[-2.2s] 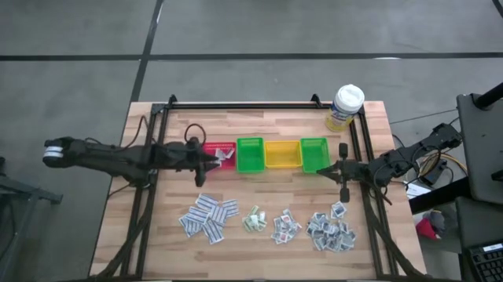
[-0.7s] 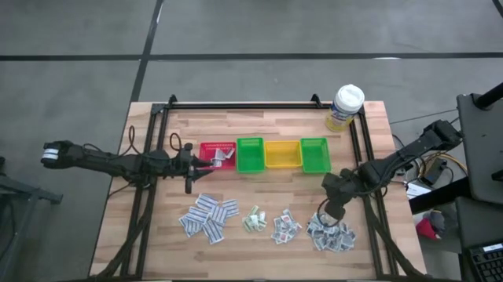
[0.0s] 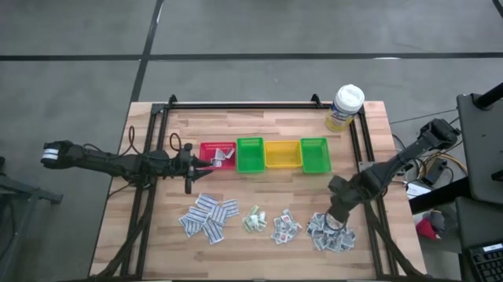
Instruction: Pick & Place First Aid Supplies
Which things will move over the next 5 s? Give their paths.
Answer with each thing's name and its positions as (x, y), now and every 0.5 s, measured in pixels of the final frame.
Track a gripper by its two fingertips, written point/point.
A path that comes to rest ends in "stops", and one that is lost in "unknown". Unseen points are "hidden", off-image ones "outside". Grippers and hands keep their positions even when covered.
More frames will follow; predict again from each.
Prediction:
small white first aid packet: hidden hidden hidden hidden hidden hidden hidden hidden hidden (296, 181) (284, 172)
robot's right gripper: (341, 205)/(342, 203) (343, 205)/(348, 201) (342, 205)/(347, 202) (339, 206)/(344, 203) (341, 205)/(344, 202) (341, 205)/(343, 204) (343, 202)/(343, 202) (343, 196)/(343, 196) (313, 184)/(313, 184) (295, 176)/(295, 176) (287, 170)/(287, 169)

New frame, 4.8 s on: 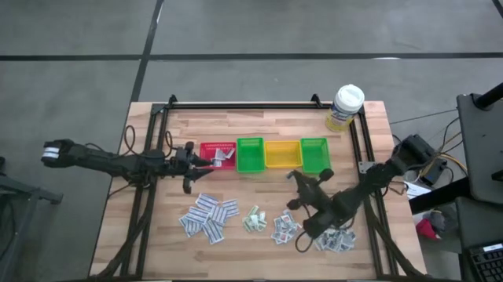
small white first aid packet: (291, 175) (273, 168) (263, 166) (260, 166) stops
robot's left gripper: (214, 164)/(214, 169) (222, 165)/(222, 171) (233, 166)/(233, 172) (246, 171)/(246, 177) (254, 173)/(254, 180) (255, 173)/(255, 180) (253, 171)/(254, 177) (253, 167)/(254, 173) (253, 166)/(255, 172) stops
robot's right gripper: (293, 170)/(293, 170) (276, 164)/(276, 164) (266, 162)/(266, 162) (264, 162)/(264, 162) (264, 162)/(264, 162) (264, 162)/(264, 162) (264, 163)/(264, 163) (264, 165)/(264, 165) (263, 165)/(263, 165) (262, 167)/(262, 167) (260, 169)/(260, 169)

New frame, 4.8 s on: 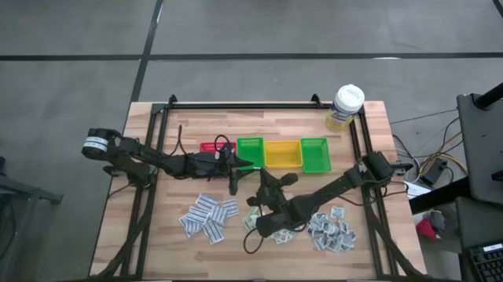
small white first aid packet: (258, 168) (257, 169) (254, 169) (254, 167) (252, 162) (247, 158) (237, 156) (228, 155) (222, 154) stops
robot's left gripper: (253, 164)/(255, 169) (254, 169)/(255, 169) (254, 169)/(254, 169) (253, 166)/(253, 166) (248, 162)/(248, 162) (246, 156)/(246, 156) (236, 154)/(236, 154) (223, 152)/(223, 152) (220, 153)/(220, 153) stops
robot's right gripper: (261, 167)/(261, 167) (260, 169)/(260, 169) (259, 168)/(259, 168) (255, 172)/(257, 169) (256, 174)/(260, 170) (279, 173)/(282, 169) (288, 177)/(290, 174) (299, 175)/(301, 173) (307, 179)/(308, 177) (314, 179)/(315, 177) (317, 175)/(318, 173)

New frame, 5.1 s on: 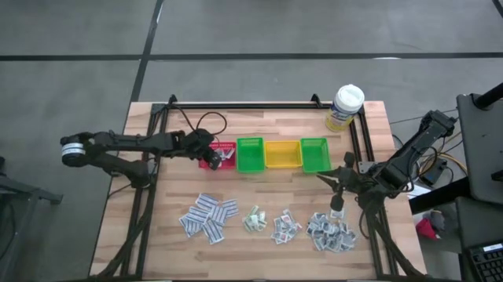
robot's left gripper: (216, 153)/(216, 153) (215, 154)/(215, 154) (213, 153)/(216, 155) (220, 142)/(223, 145) (225, 150)/(227, 154) (229, 166)/(230, 171) (229, 165)/(230, 170) (223, 166)/(223, 172) (215, 167)/(215, 173) stops
robot's right gripper: (317, 176)/(318, 173) (317, 176)/(318, 173) (317, 176)/(318, 173) (318, 174)/(319, 172) (319, 185)/(319, 183) (318, 208)/(317, 206) (314, 214)/(313, 212) (318, 222)/(317, 220) (319, 231)/(319, 229) (322, 235)/(321, 228) (323, 234)/(322, 227)

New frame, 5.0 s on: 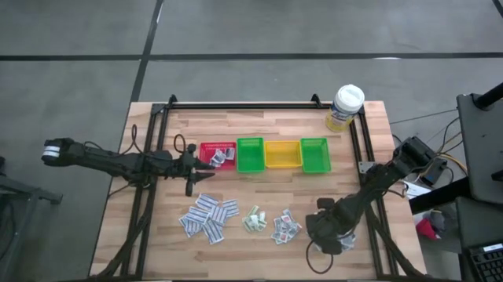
small white first aid packet: hidden hidden hidden hidden (309, 226) (301, 217) (287, 200) (274, 181) (271, 177) stops
robot's left gripper: (215, 168)/(215, 174) (215, 168)/(215, 174) (215, 168)/(215, 174) (215, 168)/(215, 174) (215, 168)/(215, 174) (216, 169)/(216, 174) (223, 173)/(222, 179) (236, 174)/(236, 180) (252, 174)/(252, 180) (261, 174)/(261, 180) (264, 171)/(263, 178)
robot's right gripper: (323, 234)/(322, 227) (322, 234)/(322, 228) (321, 233)/(321, 231) (321, 232)/(321, 231) (321, 232)/(321, 232) (308, 216)/(308, 216) (286, 200)/(286, 200) (276, 180)/(276, 180) (273, 174)/(273, 174) stops

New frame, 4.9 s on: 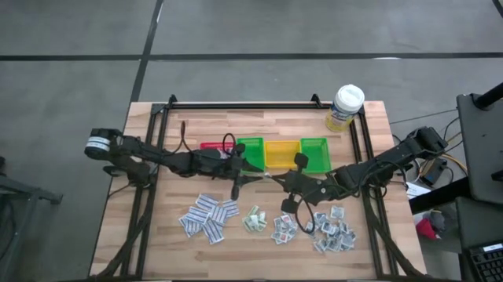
small white first aid packet: (268, 175) (266, 175) (255, 170) (239, 161) (222, 153) stops
robot's left gripper: (263, 172)/(263, 178) (264, 175)/(264, 176) (261, 175)/(261, 175) (236, 155)/(236, 155) (219, 153)/(219, 153) (218, 153)/(218, 153) (219, 154)/(219, 154) (219, 154)/(219, 154) (218, 157)/(218, 157) (220, 155)/(221, 156) (215, 150)/(218, 154)
robot's right gripper: (272, 177)/(272, 177) (271, 177)/(271, 177) (273, 179)/(273, 177) (285, 183)/(285, 178) (298, 189)/(298, 186) (312, 191)/(312, 187) (315, 180)/(315, 177) (319, 179)/(318, 176) stops

